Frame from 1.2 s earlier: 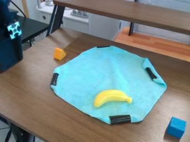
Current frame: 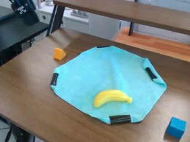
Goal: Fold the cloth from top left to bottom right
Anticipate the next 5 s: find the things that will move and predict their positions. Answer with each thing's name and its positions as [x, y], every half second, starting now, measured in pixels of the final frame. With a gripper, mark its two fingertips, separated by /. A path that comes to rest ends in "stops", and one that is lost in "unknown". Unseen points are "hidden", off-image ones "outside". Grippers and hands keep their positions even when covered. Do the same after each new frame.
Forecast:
turquoise cloth with black taped corners: [108, 84] [108, 84] [108, 84] [108, 84] [108, 84] [108, 84] [108, 84] [108, 84] [109, 85] [112, 87] [114, 89]
black robot gripper: [34, 24]/[31, 23] [50, 29]/[47, 28] [67, 35]/[64, 33] [79, 42]/[77, 39] [87, 47]/[85, 44] [94, 53]/[92, 48] [98, 54]/[96, 49] [99, 56]/[97, 52] [99, 60]/[99, 59] [107, 70]/[107, 68] [118, 80]/[118, 78]

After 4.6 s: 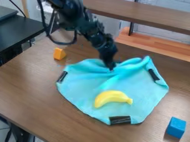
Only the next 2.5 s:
turquoise cloth with black taped corners: [114, 88] [114, 90] [118, 93] [120, 97] [118, 98] [118, 98]
black robot gripper: [112, 70]/[113, 68] [120, 83]/[119, 80] [116, 100]/[114, 97] [105, 108]/[116, 100] [105, 83]/[108, 77] [105, 66]/[103, 63]

